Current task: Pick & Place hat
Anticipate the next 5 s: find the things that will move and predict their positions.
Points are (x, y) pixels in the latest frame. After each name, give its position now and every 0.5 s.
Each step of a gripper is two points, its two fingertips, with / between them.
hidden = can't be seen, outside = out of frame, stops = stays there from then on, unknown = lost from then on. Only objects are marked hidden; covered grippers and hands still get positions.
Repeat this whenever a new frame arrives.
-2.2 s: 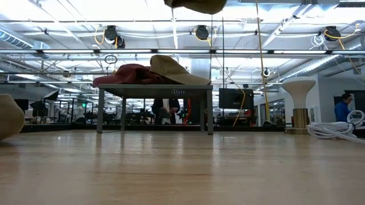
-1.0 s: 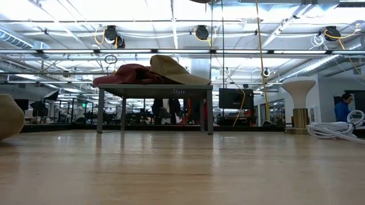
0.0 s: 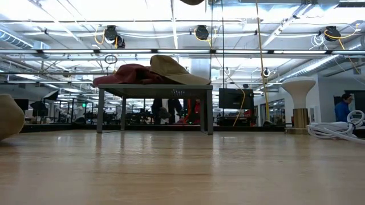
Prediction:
tan baseball cap: (192, 2) (185, 2) (178, 2) (160, 9) (168, 13) (178, 14) (184, 23) (184, 35) (181, 46) (179, 57) (181, 63)
robot's left gripper: outside outside outside outside outside outside outside (189, 21)/(188, 21) (183, 37)/(183, 37) (171, 51)/(171, 51) (172, 56)/(172, 56)

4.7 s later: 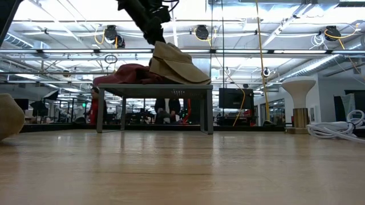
robot's left gripper: (170, 52)/(170, 52) (174, 63)/(174, 63) (172, 66)/(172, 65) (166, 57)/(168, 56) (159, 35)/(163, 31) (140, 17)/(143, 9) (102, 19)/(111, 10) (94, 1)/outside outside outside outside

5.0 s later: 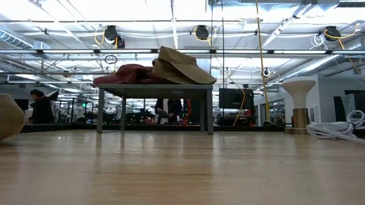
tan baseball cap: (9, 116) (9, 116) (9, 116) (14, 110) (26, 93) (75, 54) (120, 23) (125, 4) (127, 1) hidden hidden
robot's left gripper: outside outside outside outside outside (75, 23)/(75, 23) outside outside outside outside outside

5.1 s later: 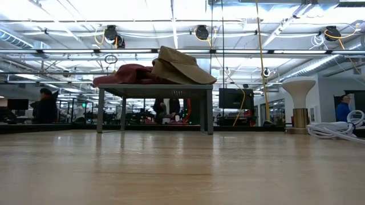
tan baseball cap: hidden hidden hidden hidden hidden hidden hidden hidden hidden (189, 7) (181, 10)

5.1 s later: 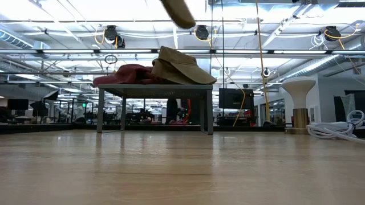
tan baseball cap: (179, 11) (182, 11) (173, 14) (183, 17) (193, 31) (194, 51) (192, 59) (185, 62) stops
robot's left gripper: outside outside outside outside outside (193, 27)/(193, 27) (181, 44)/(181, 44) (169, 54)/(170, 54) (170, 64)/(171, 63) (171, 68)/(172, 67) (166, 62)/(173, 60)
robot's right gripper: outside (258, 2)/(261, 11) (263, 20)/(266, 26) (263, 48)/(267, 53) (264, 53)/(267, 58) (264, 53)/(267, 58) (264, 53)/(267, 58) (264, 54)/(267, 59) (267, 60)/(270, 64) stops

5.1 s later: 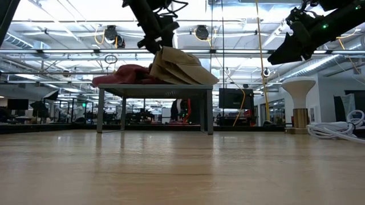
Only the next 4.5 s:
robot's left gripper: (167, 60)/(174, 57) (152, 47)/(161, 43) (139, 30)/(147, 23) (117, 27)/(123, 18) (99, 40)/(104, 30) (95, 49)/(99, 38) (98, 63)/(102, 52) (98, 74)/(102, 63) (95, 74)/(99, 63) (94, 73)/(97, 63)
robot's right gripper: (267, 60)/(270, 63) (266, 58)/(269, 62) (265, 56)/(268, 60) (265, 56)/(268, 60) (274, 66)/(276, 70) (279, 85)/(282, 90) (280, 95)/(282, 100) (282, 100)/(283, 104) (281, 94)/(282, 99) (280, 87)/(282, 92)

